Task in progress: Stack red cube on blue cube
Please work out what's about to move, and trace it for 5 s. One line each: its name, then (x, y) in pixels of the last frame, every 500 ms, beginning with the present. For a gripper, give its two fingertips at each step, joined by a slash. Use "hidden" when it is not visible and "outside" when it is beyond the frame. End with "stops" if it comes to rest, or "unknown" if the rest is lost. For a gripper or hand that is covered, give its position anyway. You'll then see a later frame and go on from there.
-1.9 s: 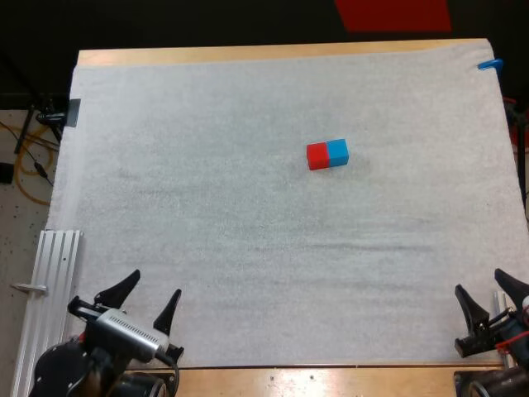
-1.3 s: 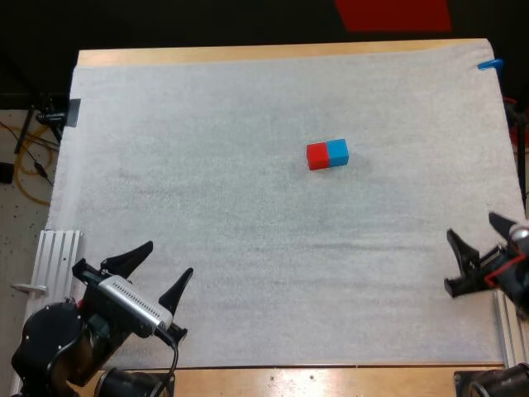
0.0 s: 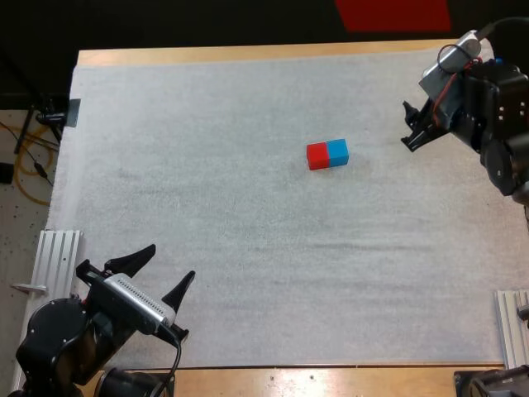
red cube: (317, 156) (317, 156) (317, 156) (317, 156) (317, 156) (317, 156) (316, 155) (309, 146) (303, 137) hidden (336, 132)
robot's right gripper: (413, 104)/(439, 63) (402, 110)/(423, 67) (369, 117)/(377, 74) (324, 133)/(319, 94) (320, 159)/(312, 124) (318, 167)/(311, 134) (316, 165)/(311, 143) (304, 152)/(300, 130) (310, 137)/(315, 114) (329, 128)/(349, 113) (331, 131)/(351, 118)

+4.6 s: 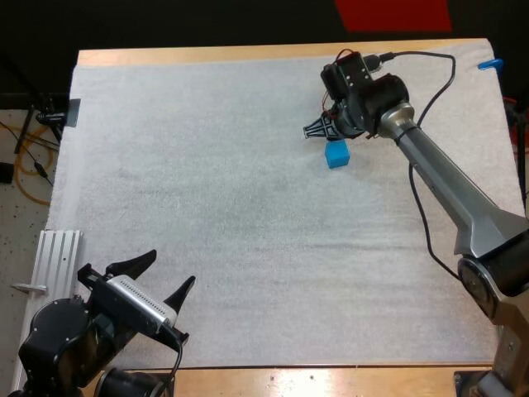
red cube: hidden (336, 134) (336, 141) (338, 145) stops
robot's left gripper: (153, 259)/(190, 279) (153, 259)/(190, 279) (153, 259)/(190, 279) (153, 259)/(190, 279) (153, 259)/(190, 279) (159, 240)/(195, 262) (142, 169)/(180, 178) (121, 176)/(160, 181) (110, 206)/(153, 216) (109, 282)/(153, 294) (125, 302)/(165, 313)
robot's right gripper: (333, 126)/(353, 112) (331, 136)/(351, 123) (328, 141)/(347, 128) (328, 147)/(348, 133) (327, 144)/(350, 128) (327, 111)/(361, 87) (408, 66)/(451, 46) (502, 112)/outside (522, 180)/outside (515, 267)/outside (508, 289)/outside

